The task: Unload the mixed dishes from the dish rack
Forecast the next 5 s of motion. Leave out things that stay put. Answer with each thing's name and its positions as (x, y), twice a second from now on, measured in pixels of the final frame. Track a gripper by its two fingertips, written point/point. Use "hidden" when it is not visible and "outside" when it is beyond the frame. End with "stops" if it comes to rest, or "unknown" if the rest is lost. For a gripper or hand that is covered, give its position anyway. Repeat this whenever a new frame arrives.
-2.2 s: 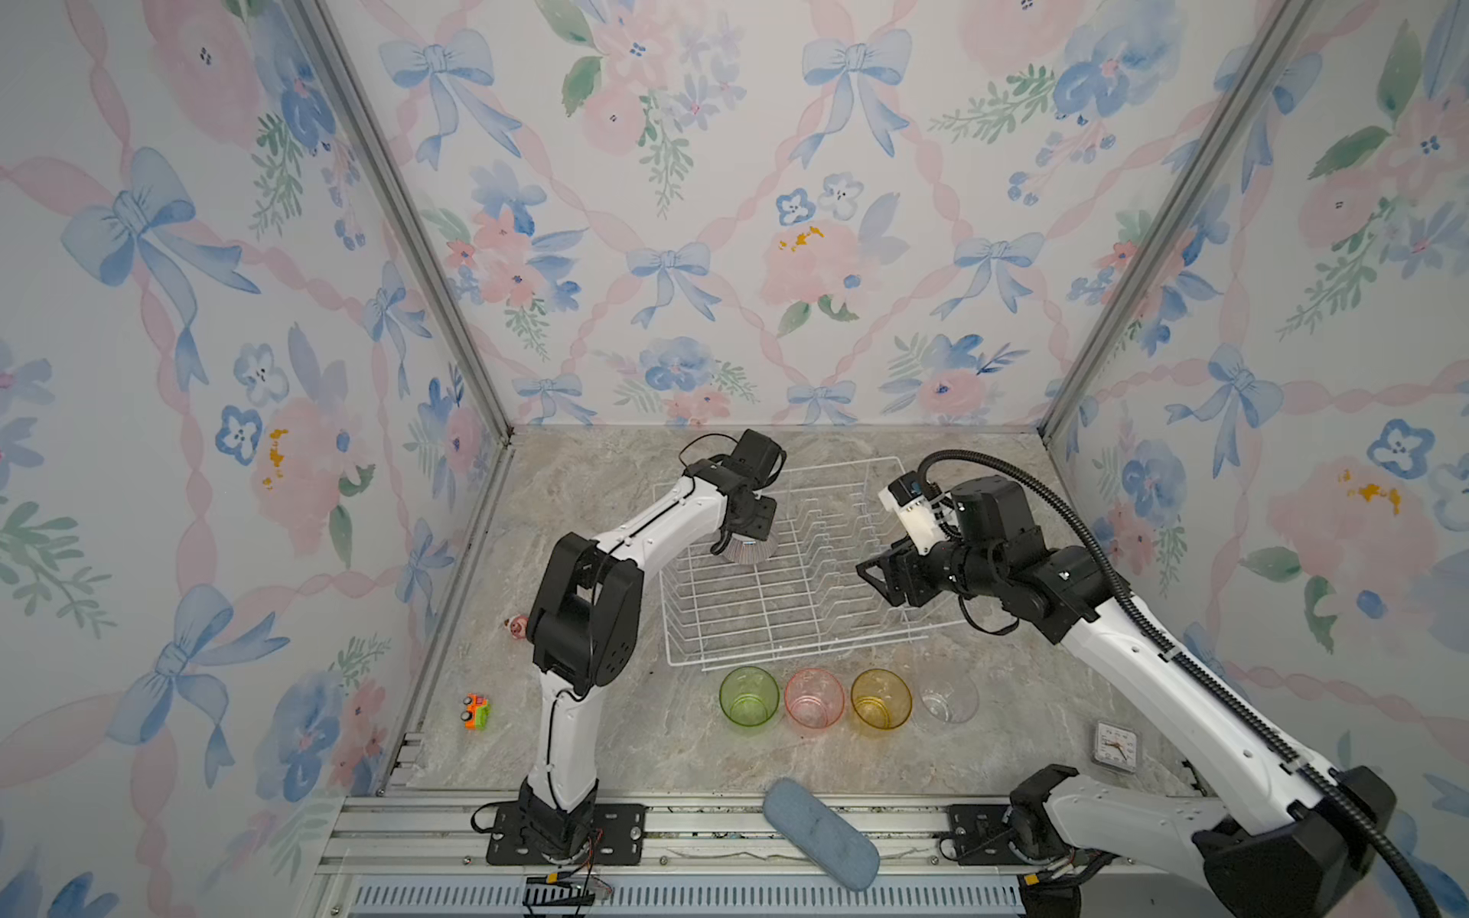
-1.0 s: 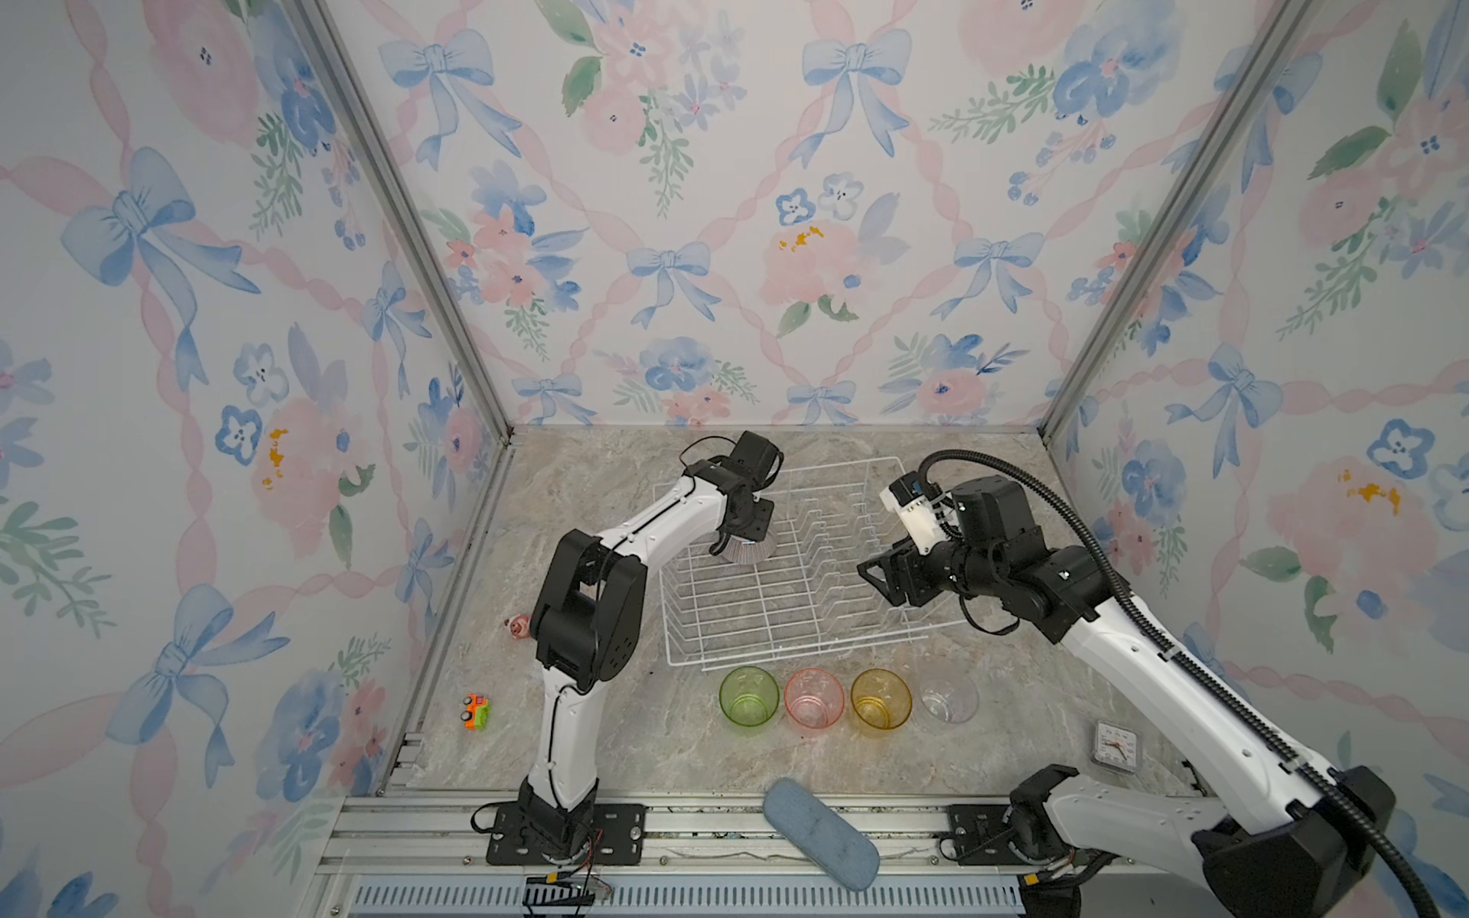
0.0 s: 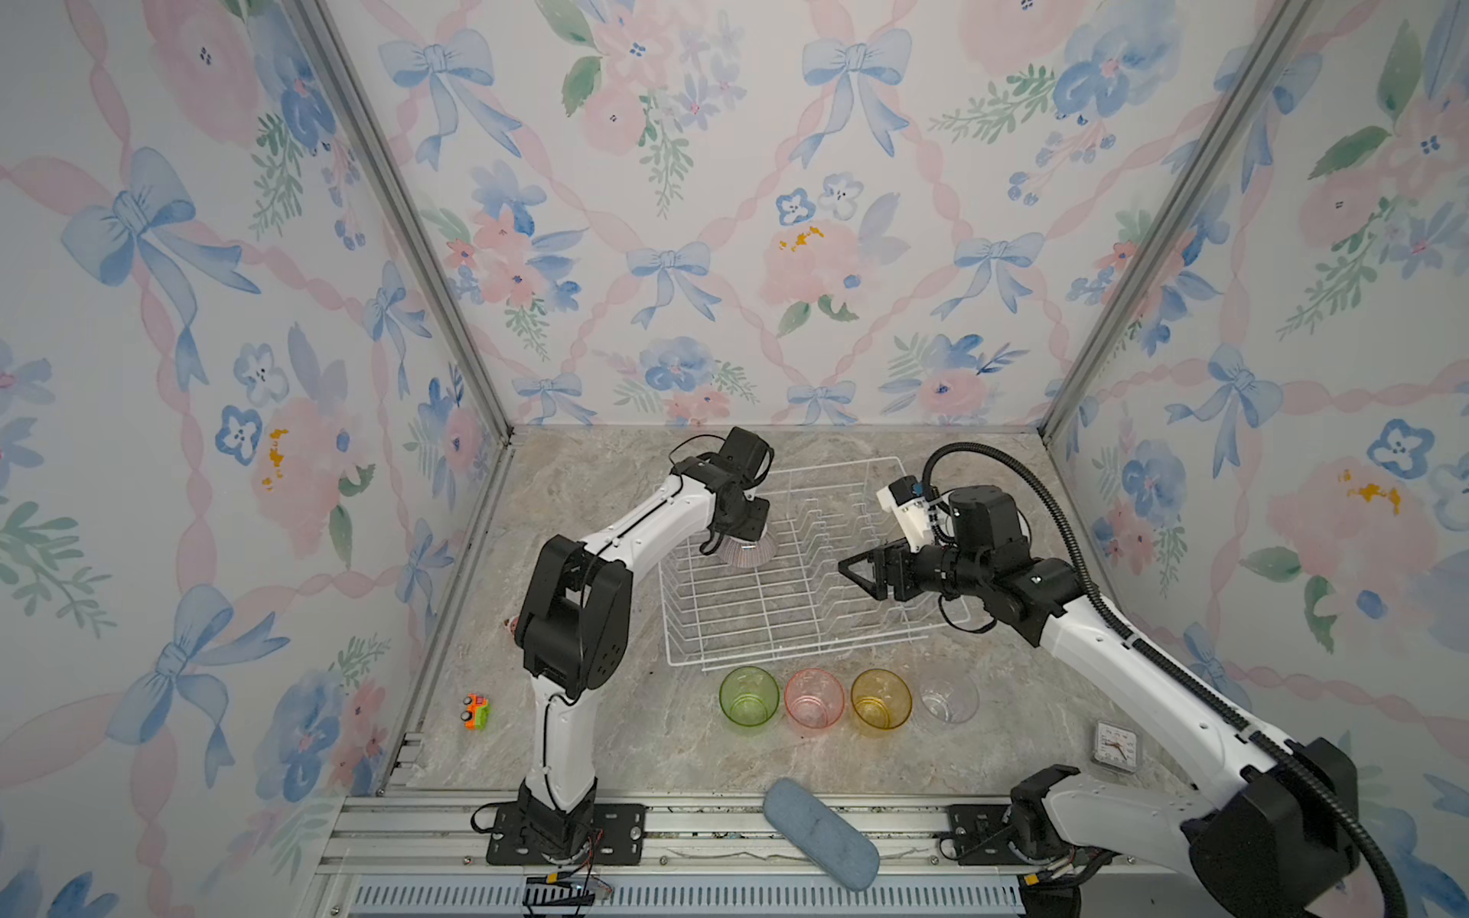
robot's left gripper: (735, 522)/(754, 527) (741, 508)/(759, 512) (737, 509)/(764, 516) (736, 525)/(764, 534) (736, 530)/(767, 540) (737, 523)/(767, 533) (741, 521)/(767, 529) (748, 520)/(763, 525) (747, 515)/(762, 519) (746, 509)/(769, 516) (704, 495)/(730, 499)
robot's right gripper: (841, 566)/(868, 556) (823, 569)/(844, 565) (823, 573)/(846, 570) (827, 569)/(850, 565) (827, 568)/(851, 564) (828, 567)/(852, 564) (828, 568)/(852, 565) (828, 568)/(852, 566) (813, 560)/(834, 561) (808, 562)/(829, 563) (776, 530)/(809, 520)

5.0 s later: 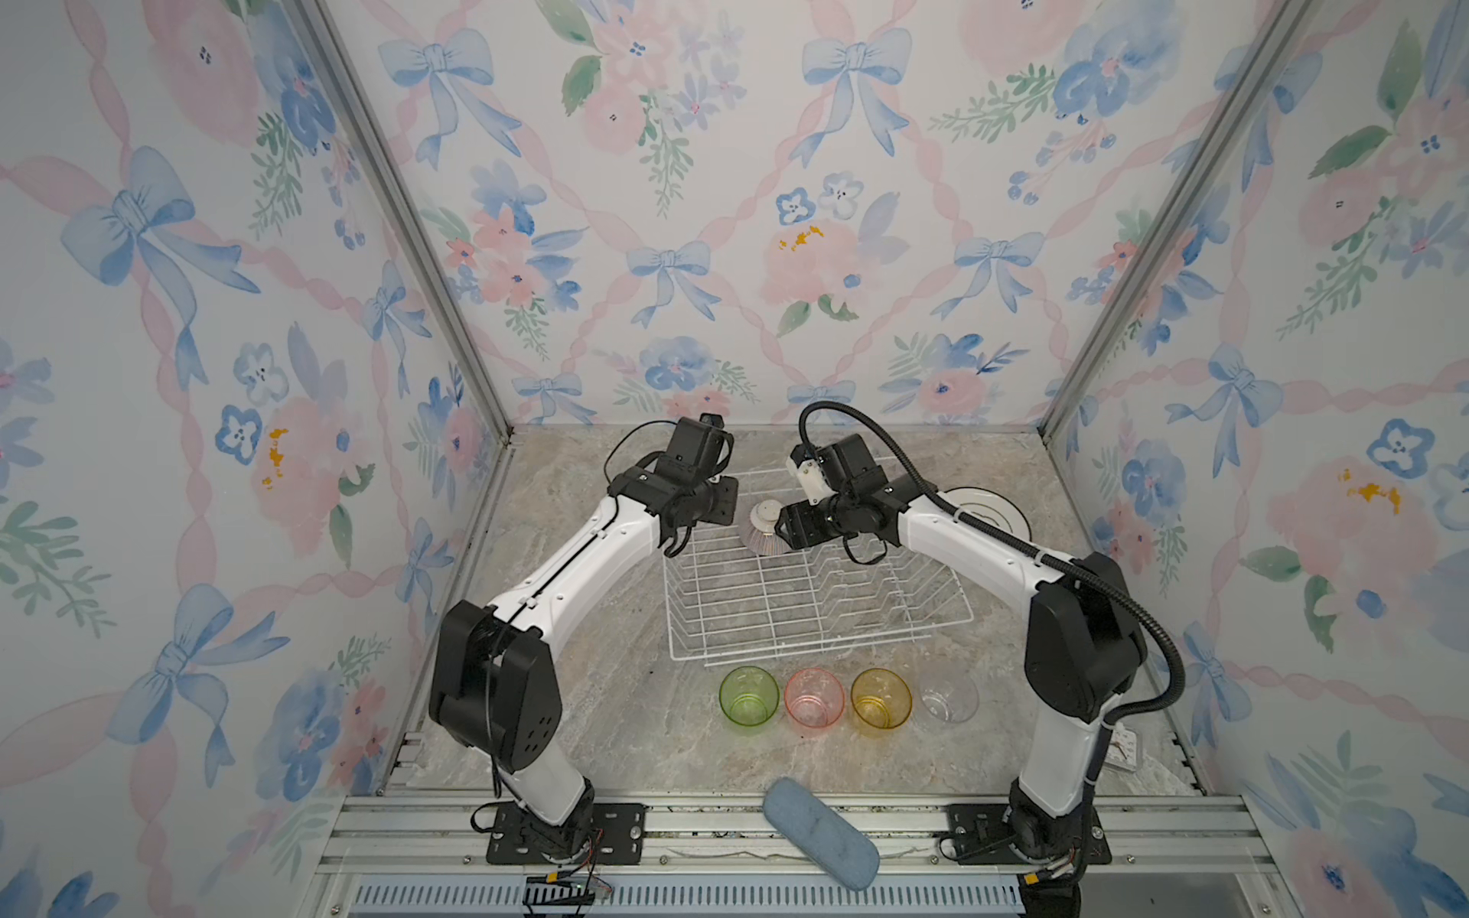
pale pink glass bowl: (769, 528) (767, 528) (772, 531) (767, 532) (749, 538) (727, 551) (723, 559) stops
robot's left gripper: (704, 495)/(730, 499) (663, 520)/(688, 520) (659, 521)/(684, 521) (661, 523)/(685, 523) (661, 524)/(686, 524) (667, 529)/(693, 530) (704, 536)/(737, 547) stops
robot's right gripper: (776, 530)/(809, 520) (762, 521)/(798, 506) (755, 517)/(790, 501) (746, 519)/(778, 504) (742, 536)/(766, 523) (733, 579)/(754, 563) (773, 542)/(801, 532) (790, 545)/(818, 537) (794, 544)/(822, 536) (782, 548)/(806, 543) (771, 567)/(792, 567)

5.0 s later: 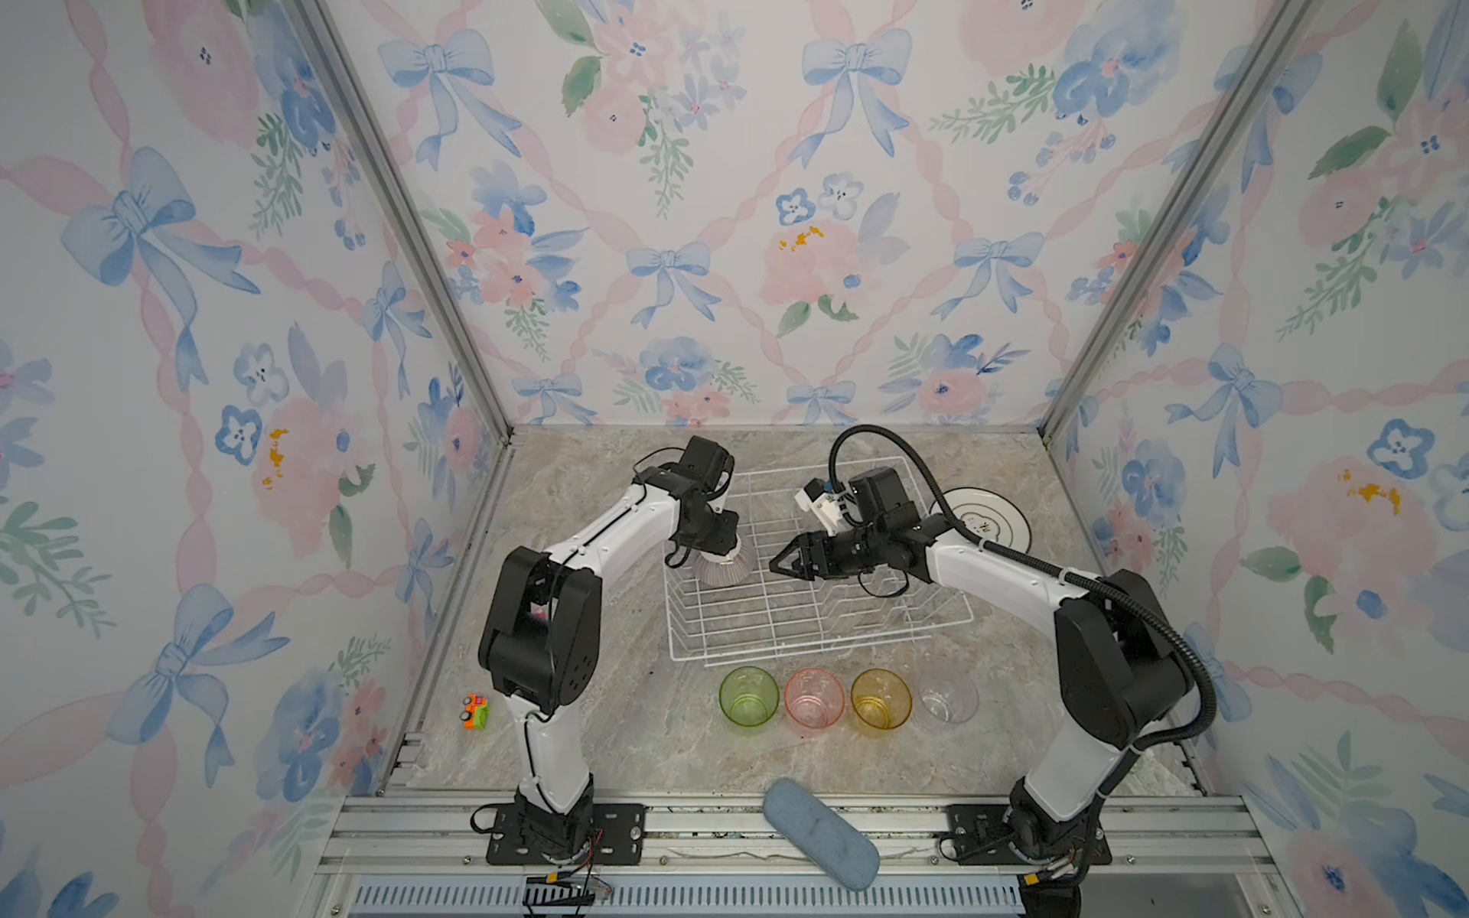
pale pink glass bowl: (723, 562) (725, 560) (730, 555) (733, 549) (735, 545) (737, 542) (737, 542) (717, 566) (673, 630) (677, 645) (667, 682)
robot's left gripper: (710, 540)/(730, 544) (713, 537)/(732, 539) (718, 540)/(735, 540) (720, 536)/(737, 535) (720, 535)/(734, 535) (719, 533)/(733, 532) (699, 517)/(716, 518) (640, 511)/(662, 509) (617, 532)/(638, 527) stops
robot's right gripper: (771, 567)/(792, 567) (758, 573)/(777, 577) (749, 567)/(765, 574) (742, 549)/(752, 557) (738, 546)/(741, 551) (734, 537)/(735, 539) (729, 530)/(730, 531) (729, 523)/(731, 522) (686, 677)/(686, 673) (687, 709)/(686, 705) (679, 730)/(678, 726)

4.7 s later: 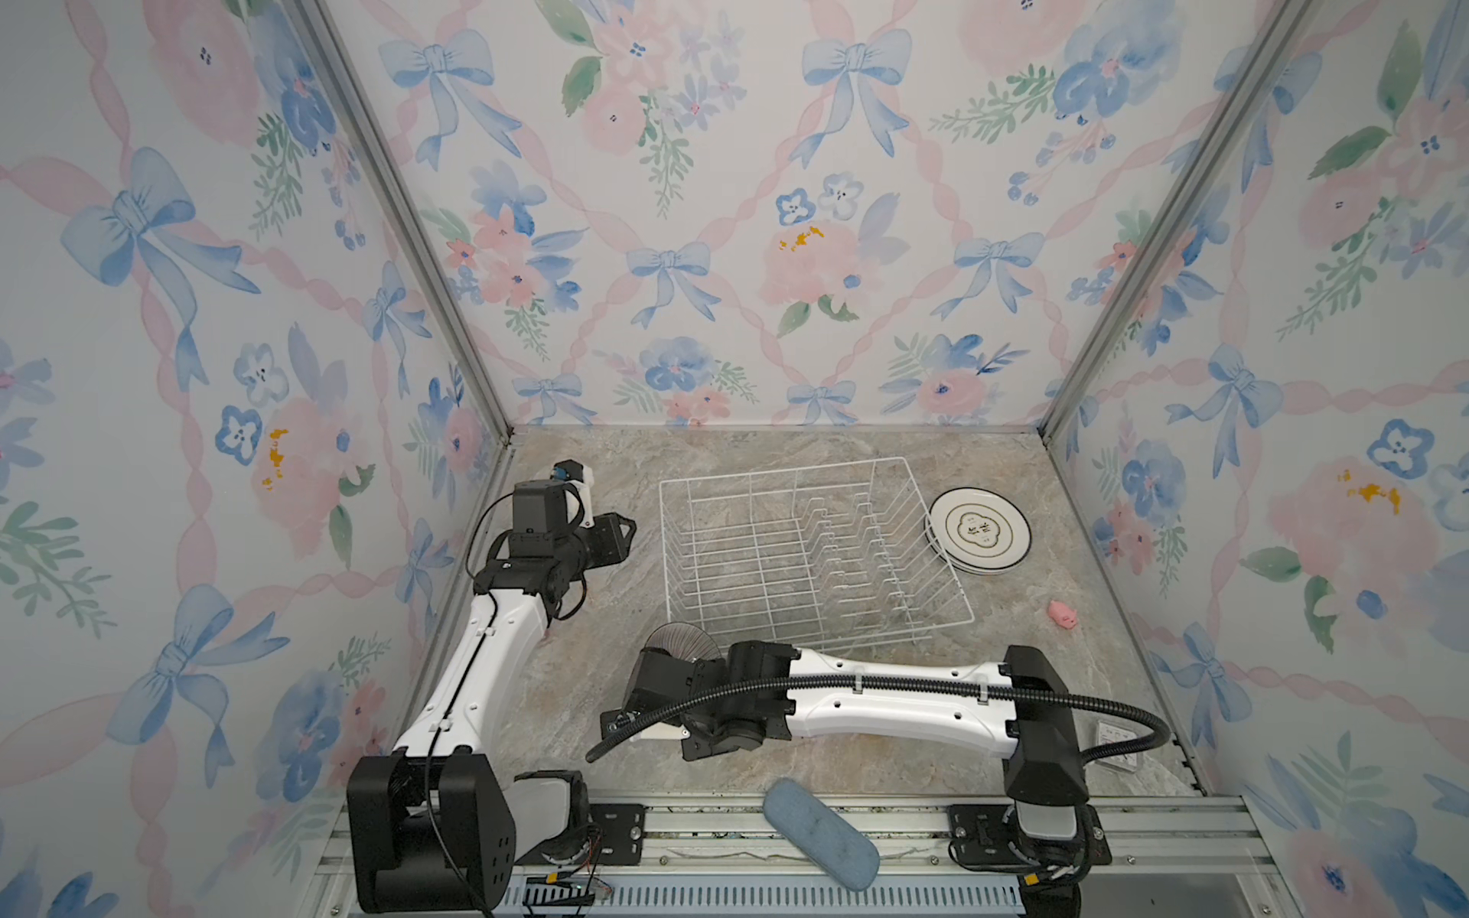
pale pink glass bowl: (677, 654) (661, 700) (669, 711) stops
robot's left gripper: (611, 532)/(632, 527) (612, 529)/(633, 524) (613, 525)/(633, 520) (617, 531)/(636, 526) (617, 532)/(637, 526) (617, 532)/(637, 526) (617, 532)/(638, 526) (610, 532)/(631, 526) (609, 551)/(631, 549) (593, 555)/(622, 556) (571, 568)/(627, 568)
robot's right gripper: (687, 708)/(686, 704) (678, 745)/(677, 741) (691, 754)/(689, 750) (697, 748)/(695, 744) (700, 744)/(694, 733) (694, 743)/(680, 712) (688, 741)/(676, 696) (789, 596)/(821, 544) (953, 531)/(1008, 526) (971, 537)/(1025, 541) (972, 543)/(1026, 549)

